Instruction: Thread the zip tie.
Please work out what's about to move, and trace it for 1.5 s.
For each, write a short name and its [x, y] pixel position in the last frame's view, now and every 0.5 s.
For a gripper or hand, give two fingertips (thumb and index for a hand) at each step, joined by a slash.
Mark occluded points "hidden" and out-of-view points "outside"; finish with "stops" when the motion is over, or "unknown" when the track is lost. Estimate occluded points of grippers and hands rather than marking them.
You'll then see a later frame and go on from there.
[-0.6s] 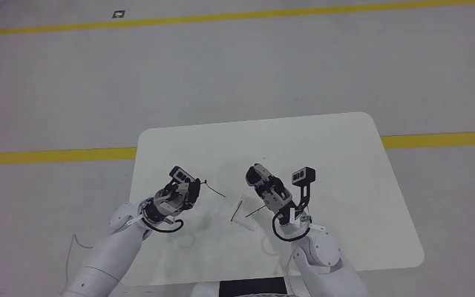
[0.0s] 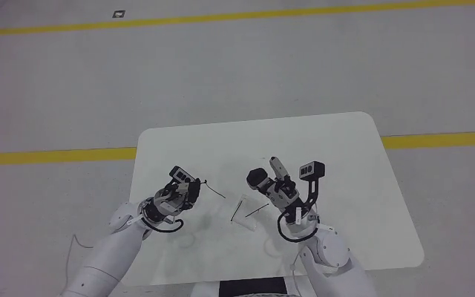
hand on the right: [272, 158]/[262, 172] [273, 145]/[269, 157] stops
robot's right gripper: [275, 159]/[250, 173] [275, 146]/[258, 160] stops

